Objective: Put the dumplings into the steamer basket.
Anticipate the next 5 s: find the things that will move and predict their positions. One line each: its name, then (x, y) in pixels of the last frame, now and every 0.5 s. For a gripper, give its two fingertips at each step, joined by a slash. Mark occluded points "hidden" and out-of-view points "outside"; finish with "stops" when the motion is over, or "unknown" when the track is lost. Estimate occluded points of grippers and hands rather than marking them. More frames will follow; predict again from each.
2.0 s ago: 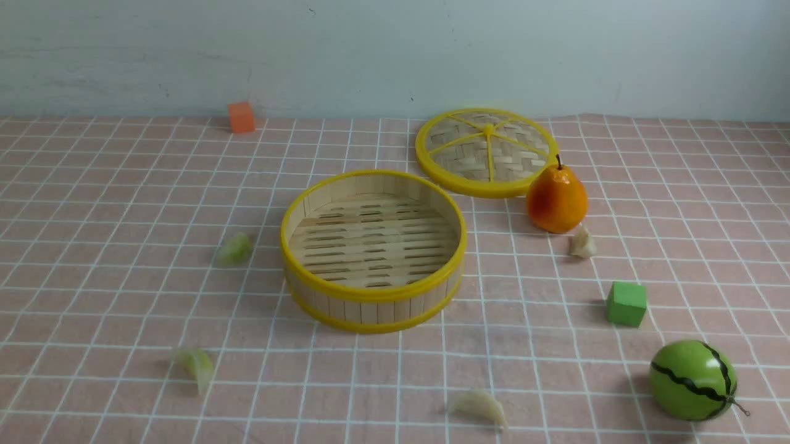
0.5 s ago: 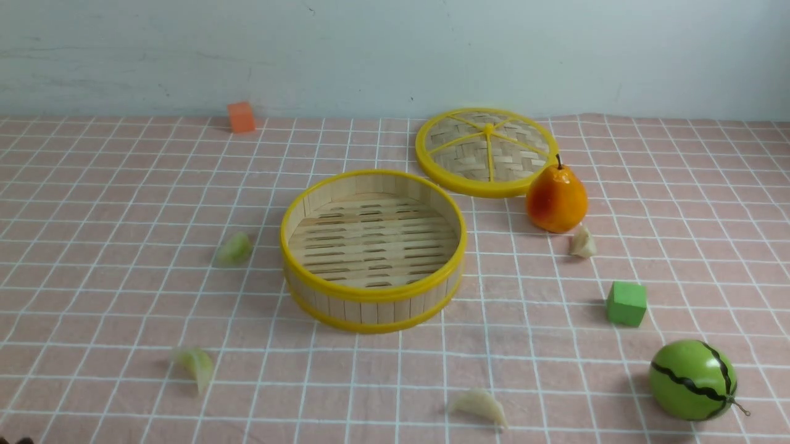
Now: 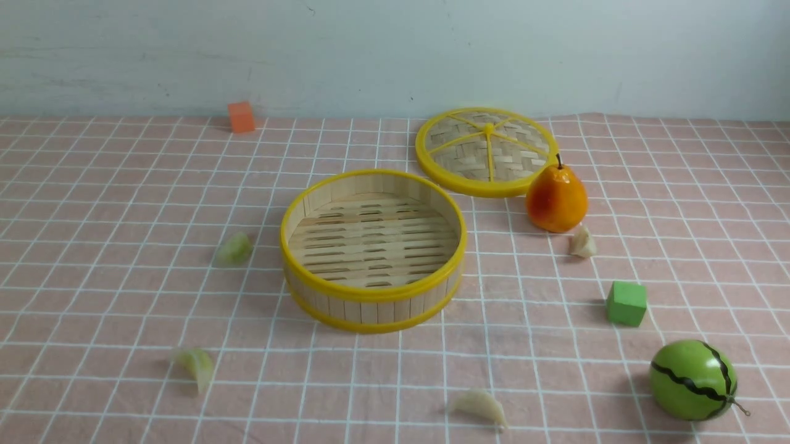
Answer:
pale green dumpling: (235, 249) (235, 249) (235, 249) (235, 249) (235, 249) (270, 194) hidden (349, 228) stops
pale green dumpling: (195, 368) (195, 368) (195, 368) (195, 368) (195, 368) (195, 368) (195, 368) (195, 368) (195, 368) (200, 369) (321, 228)
robot's left gripper: outside outside (162, 247)/(162, 247) (225, 195)/(241, 194) (227, 250)/(261, 249) (249, 201)/(274, 199) (347, 221)/(371, 220) (236, 179)/(288, 180) (183, 327)/(229, 314) (200, 362)/(229, 355) (331, 213)/(352, 213)
robot's right gripper: outside outside (746, 404)/(746, 404) (703, 412)/(703, 412) (693, 392)/(693, 392) (690, 389)/(691, 388) (688, 385)/(690, 384) (686, 389)/(689, 388) (680, 389)/(683, 388) (675, 391)/(680, 389) (673, 394)/(678, 392)

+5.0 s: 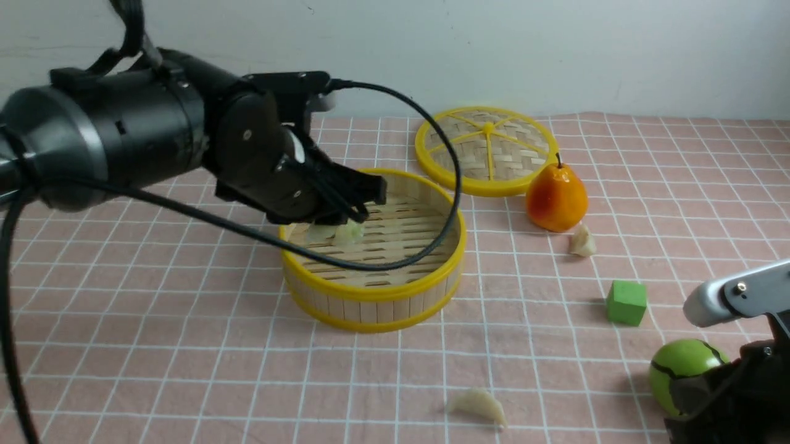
pale green dumpling: (321, 228) (349, 271) stops
white dumpling: (583, 243) (583, 243) (583, 243) (583, 243) (581, 243) (573, 244) hidden hidden (391, 224) stops
white dumpling: (479, 407) (479, 407) (479, 407) (479, 407) (479, 407) (479, 407) (479, 407) (479, 407) (479, 407) (469, 386) (414, 292)
robot's left gripper: (331, 213)/(352, 213) (352, 267)/(380, 269) (271, 65)/(301, 62) (41, 339)/(49, 339) outside outside outside outside outside stops
robot's right gripper: (673, 394)/(678, 392) (669, 411)/(676, 408) (633, 301)/(674, 291) (585, 247)/(620, 248) (567, 254)/(595, 255) (516, 222)/(539, 222) (382, 222)/(402, 216) (369, 186)/(414, 171) (470, 380)/(499, 356) (472, 412)/(481, 400) (386, 265)/(397, 254)

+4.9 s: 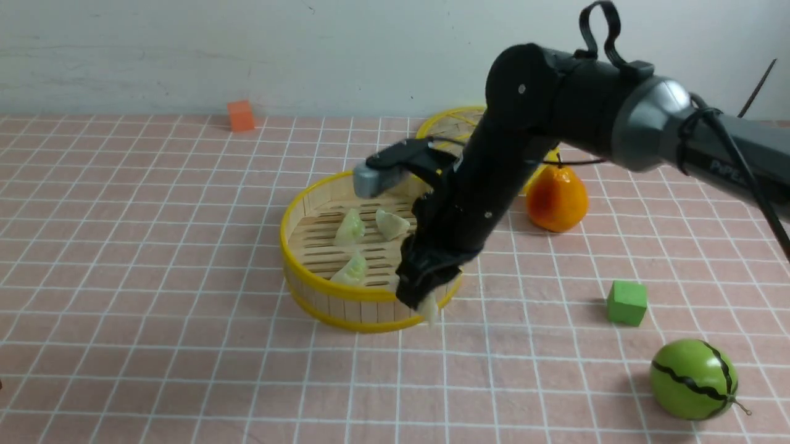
white dumpling: (417, 297) (403, 273) (396, 266) stops
robot's right gripper: (404, 302)/(414, 292) (380, 266)/(392, 254) (437, 161)/(477, 136) (773, 170)/(774, 169) (760, 377)/(761, 376) (786, 405)/(788, 404) outside stops

